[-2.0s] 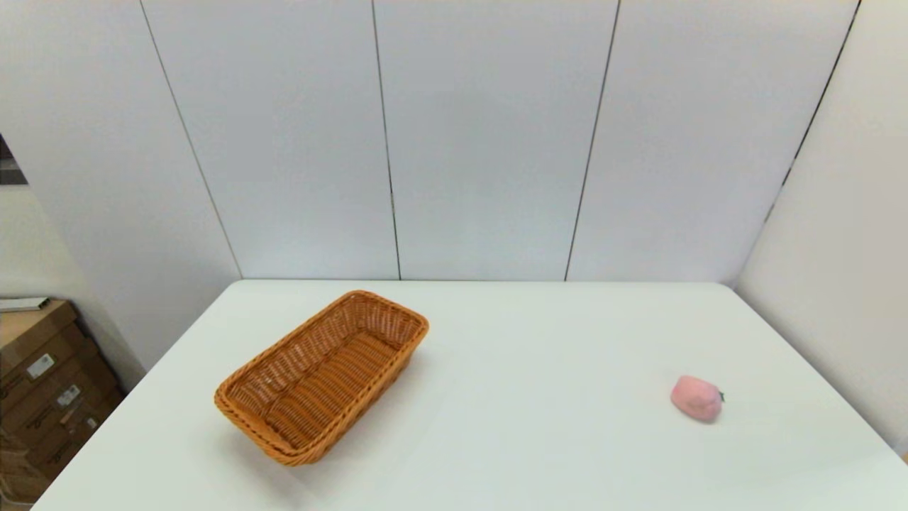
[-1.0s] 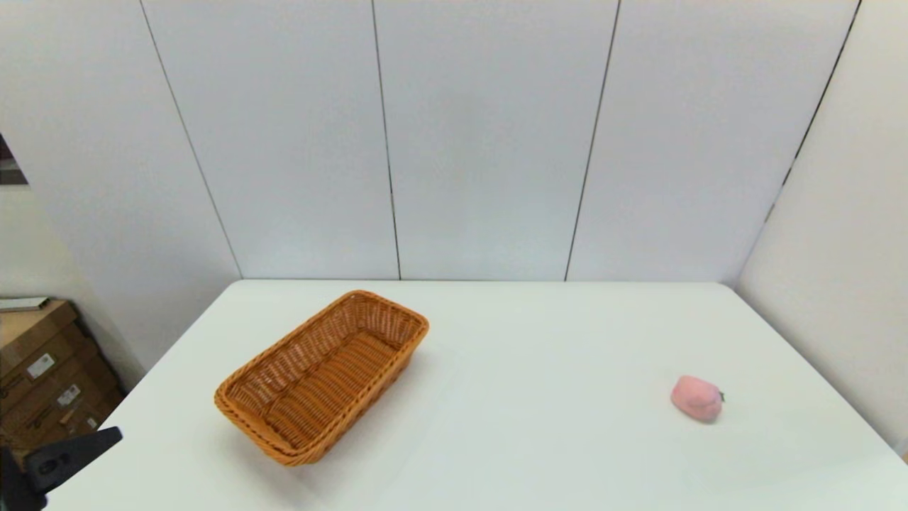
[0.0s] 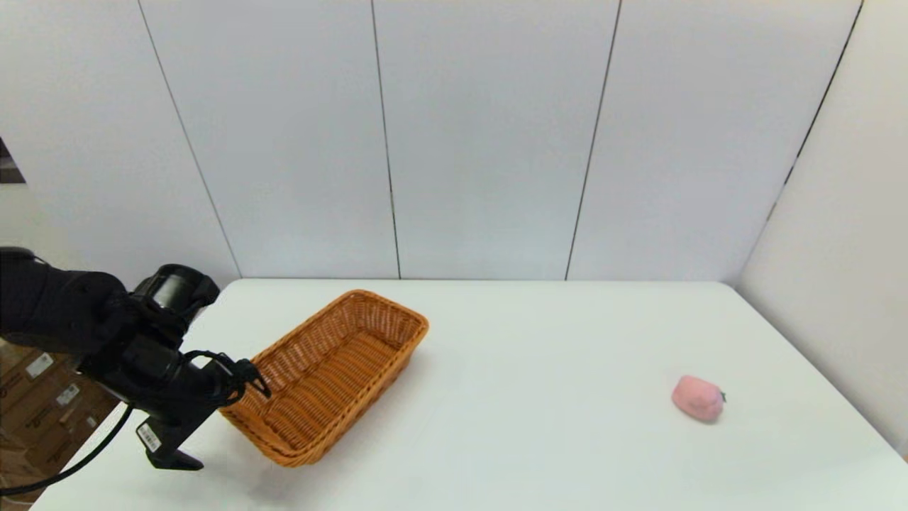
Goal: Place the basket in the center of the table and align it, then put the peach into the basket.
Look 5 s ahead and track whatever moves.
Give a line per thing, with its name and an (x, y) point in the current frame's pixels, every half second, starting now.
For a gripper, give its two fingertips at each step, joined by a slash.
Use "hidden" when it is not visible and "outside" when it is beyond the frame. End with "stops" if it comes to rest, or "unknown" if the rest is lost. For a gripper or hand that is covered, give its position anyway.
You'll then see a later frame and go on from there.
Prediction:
brown wicker basket: (324, 376) (324, 376) (324, 376) (324, 376) (327, 372) (341, 363) (402, 345) (484, 386) (502, 407) (521, 429) (524, 436)
robot's left gripper: (197, 462)/(261, 395) (214, 462)/(273, 398) (229, 448)/(283, 387) (238, 453)/(292, 393) (255, 438)/(280, 412) (263, 412)/(270, 404) (317, 366)/(324, 360) (389, 383)/(397, 380) (414, 405)/(421, 402) (422, 417)/(429, 415) (423, 422)/(431, 420)

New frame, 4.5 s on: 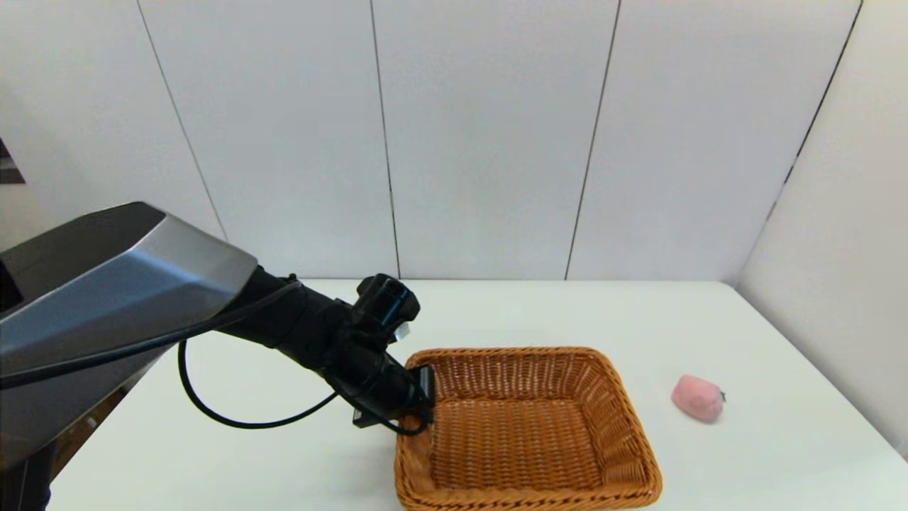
robot's left gripper: (422, 418)/(429, 416) (424, 423)/(431, 421) (410, 422)/(448, 413) (382, 364)/(434, 349) (249, 294)/(316, 282) outside outside outside outside outside outside

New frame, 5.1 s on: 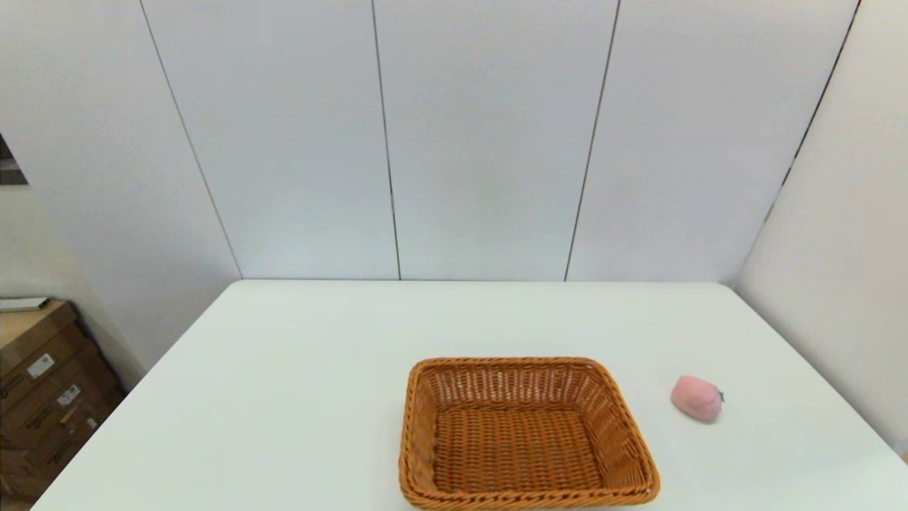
pink peach: (697, 399) (697, 399) (697, 399) (697, 399) (697, 399) (697, 398) (697, 393) (702, 379) (663, 378) (599, 386) (535, 393)
robot's right gripper: outside (732, 422)/(811, 416) (690, 393)/(760, 392) (686, 396)/(753, 397) (684, 406)/(751, 407) (675, 395)/(739, 396) (687, 391)/(717, 392) (704, 392)/(706, 392) (683, 332)/(685, 331) (590, 361)/(592, 360) (535, 389)/(537, 388)

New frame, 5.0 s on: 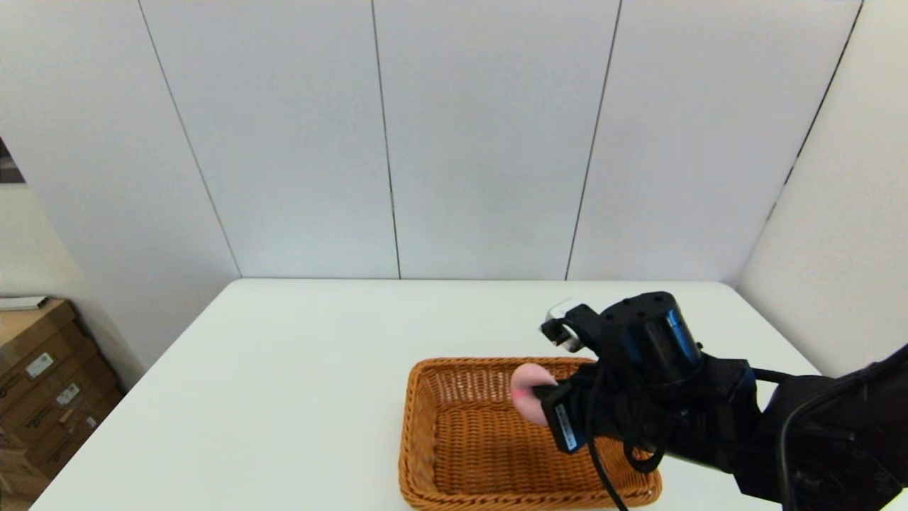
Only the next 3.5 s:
pink peach: (535, 393) (529, 419) (524, 446) stops
robot's right gripper: (535, 389)/(537, 388) (515, 396)/(546, 376) (567, 342)/(619, 319) (781, 332)/(865, 298) outside outside outside outside

